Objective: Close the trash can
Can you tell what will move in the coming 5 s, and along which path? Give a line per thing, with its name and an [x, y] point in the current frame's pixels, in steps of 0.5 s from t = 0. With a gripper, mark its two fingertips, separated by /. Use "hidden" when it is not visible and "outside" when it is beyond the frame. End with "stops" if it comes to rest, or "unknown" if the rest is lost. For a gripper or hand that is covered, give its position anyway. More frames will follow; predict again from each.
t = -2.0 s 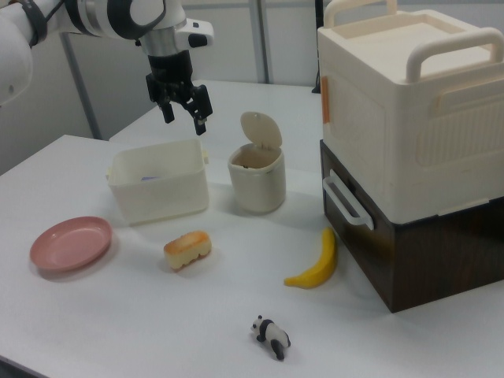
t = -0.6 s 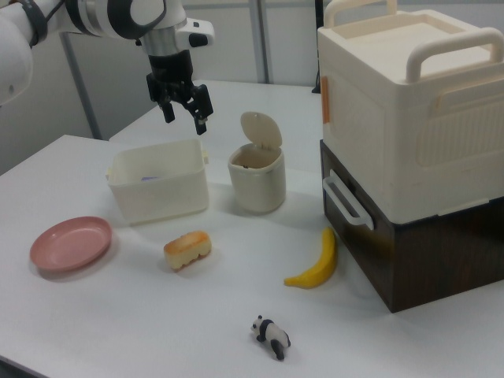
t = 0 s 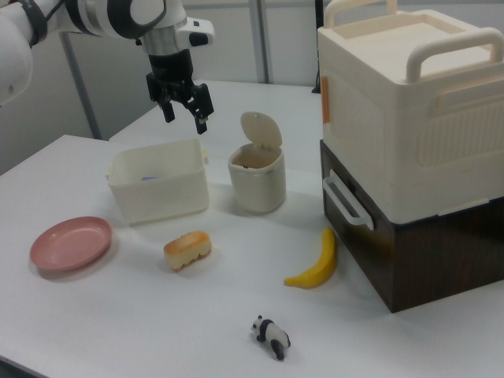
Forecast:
gripper: [203, 131]/[173, 121] [203, 131]/[173, 121] [202, 131]/[172, 123] [200, 133]/[173, 125] [216, 117]/[215, 117] [238, 97]/[237, 97] [248, 86]/[248, 86] [255, 110]/[255, 110] [261, 117]/[261, 117] [261, 123]/[261, 123] [257, 141]/[257, 140]

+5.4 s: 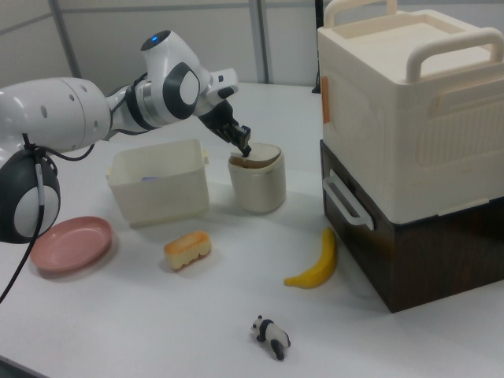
gripper: [249, 151]/[249, 151] [248, 160]/[248, 160] [248, 162]/[248, 162] [246, 139]/[246, 138] [224, 103]/[224, 103] [174, 119]/[173, 118] [188, 132]/[165, 123] [204, 119]/[173, 108] [217, 117]/[187, 109] [208, 122]/[178, 113] [200, 127]/[172, 116]

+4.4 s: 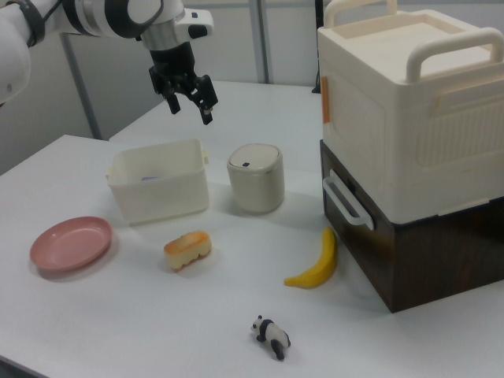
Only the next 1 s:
gripper: [209, 121]/[179, 112] [201, 127]/[173, 116] [197, 128]/[170, 117]

